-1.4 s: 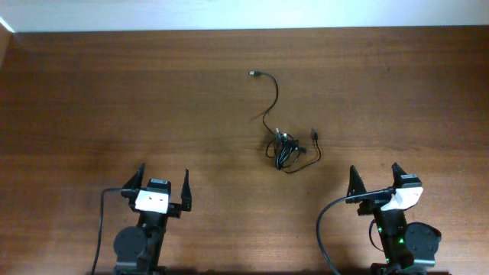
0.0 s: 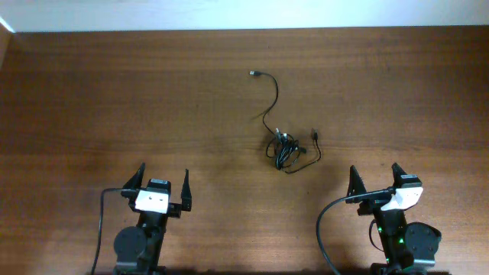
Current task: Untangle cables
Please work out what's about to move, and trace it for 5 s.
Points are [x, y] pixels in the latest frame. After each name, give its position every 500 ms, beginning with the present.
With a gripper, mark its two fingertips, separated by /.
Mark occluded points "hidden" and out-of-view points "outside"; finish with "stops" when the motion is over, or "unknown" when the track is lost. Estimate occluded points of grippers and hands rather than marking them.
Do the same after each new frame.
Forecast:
tangled black cables: [287, 145] [287, 145] [287, 145] [287, 145] [287, 145] [287, 145] [287, 145] [281, 145] [274, 129] [268, 108] [236, 114]
robot's left gripper: [145, 165]/[186, 171] [145, 165]/[186, 171] [145, 165]/[186, 171] [144, 165]/[185, 171] [134, 100]/[181, 110] [180, 75]/[215, 91] [270, 133]/[287, 144] [281, 155]/[281, 155] [264, 109]/[264, 109] [269, 97]/[269, 97] [243, 94]/[243, 94]
robot's right gripper: [354, 167]/[392, 165] [354, 167]/[392, 165] [354, 167]/[392, 165] [354, 167]/[392, 165] [354, 167]/[392, 165] [350, 146]/[388, 140] [343, 125]/[374, 125] [341, 124]/[370, 126] [313, 113]/[335, 115] [280, 103]/[295, 105] [295, 111]/[295, 111]

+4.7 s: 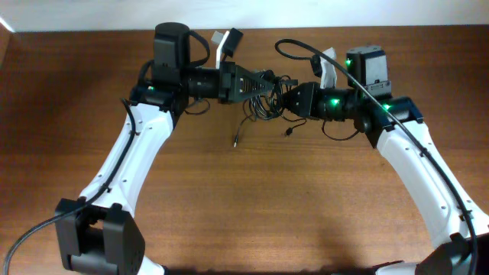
tangled black cables: [267, 102] [215, 123] [211, 154] [211, 153] [250, 129] [254, 127] [270, 128] [273, 135] [277, 150] [282, 161] [283, 167]
robot's left gripper: [270, 87]/[270, 87] [211, 117]/[212, 116] [197, 138]/[211, 139] [198, 155]/[206, 155] [235, 125]/[235, 125] [247, 122]/[247, 122] [232, 129]/[232, 129] [200, 121]/[200, 121] [224, 130]/[231, 130] [232, 114]/[260, 130] [276, 164]/[284, 167]
robot's right gripper: [281, 101]/[283, 101] [309, 126]/[309, 127] [312, 133]/[315, 135] [313, 133]/[318, 135] [280, 113]/[290, 115] [249, 127]/[264, 129] [304, 128]/[304, 129] [349, 137]/[349, 137] [339, 137]/[339, 137] [325, 126]/[357, 138] [326, 127]/[357, 140]

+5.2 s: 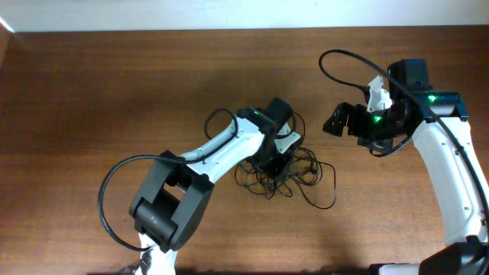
tangled black cables: [283, 169] [275, 150] [271, 134] [268, 124] [272, 138] [286, 151] [295, 158] [295, 155] [287, 126] [295, 114] [327, 137]
robot's left gripper: [276, 174]/[283, 178] [249, 86]/[249, 86] [269, 82]/[269, 82] [200, 91]/[212, 90] [199, 85]/[218, 87] [230, 97]/[256, 102] [303, 142]/[316, 150] [316, 136]/[332, 148] [291, 89]/[291, 89] [281, 74]/[281, 74] [250, 68]/[250, 68]
robot's right gripper: [326, 128]/[357, 141] [326, 127]/[357, 139] [285, 108]/[300, 113] [329, 110]/[329, 110] [279, 91]/[279, 91] [334, 95]/[368, 110] [350, 95]/[383, 109] [350, 96]/[383, 110] [333, 95]/[365, 107] [294, 101]/[311, 104] [319, 101]/[319, 101]

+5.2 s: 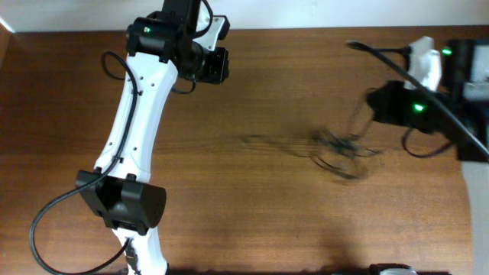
tangled black cables: [339, 147] [281, 156] [259, 166] [256, 157] [247, 137] [239, 116] [241, 111] [279, 100] [292, 118] [296, 128] [293, 106]
robot's left gripper: [224, 74]/[228, 74] [200, 75]/[207, 75] [245, 122]/[248, 123] [245, 152]/[259, 152] [256, 88]/[256, 88] [239, 73]/[239, 73] [233, 74]/[233, 74] [196, 107]/[198, 107] [253, 97]/[265, 110] [298, 119]/[313, 139] [295, 105]/[295, 105]
robot's right gripper: [371, 98]/[371, 98] [294, 108]/[296, 108] [329, 109]/[364, 121] [329, 110]/[364, 121] [294, 114]/[319, 118] [258, 103]/[284, 112] [257, 118]/[258, 118] [305, 82]/[306, 82] [291, 79]/[310, 83] [364, 91]/[394, 106] [350, 95]/[380, 108]

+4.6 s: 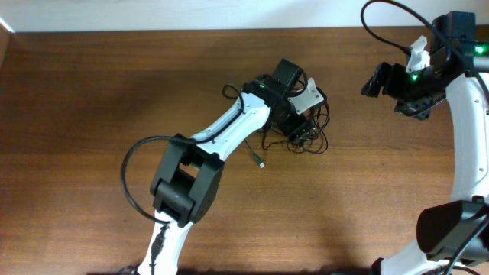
tangled black cables: [296, 128] [292, 101] [294, 120] [322, 104] [319, 107] [282, 125] [249, 142] [248, 144] [248, 144] [253, 144] [256, 144]
robot's left gripper: [296, 115]/[311, 135] [298, 82]/[298, 82] [294, 79]/[294, 79] [129, 69]/[129, 69] outside [165, 78]/[165, 78] [188, 78]/[220, 96] [258, 127]/[276, 132] [275, 146]/[283, 148] [282, 115]/[290, 117] [274, 145]/[282, 147]
robot's right gripper: [363, 92]/[394, 107] [326, 93]/[357, 103] [300, 81]/[308, 86] [371, 101]/[371, 101] [386, 105]/[386, 105] [297, 101]/[300, 102] [325, 92]/[357, 107] [332, 98]/[366, 112] [332, 98]/[367, 112] [332, 99]/[367, 111] [339, 101]/[376, 112]

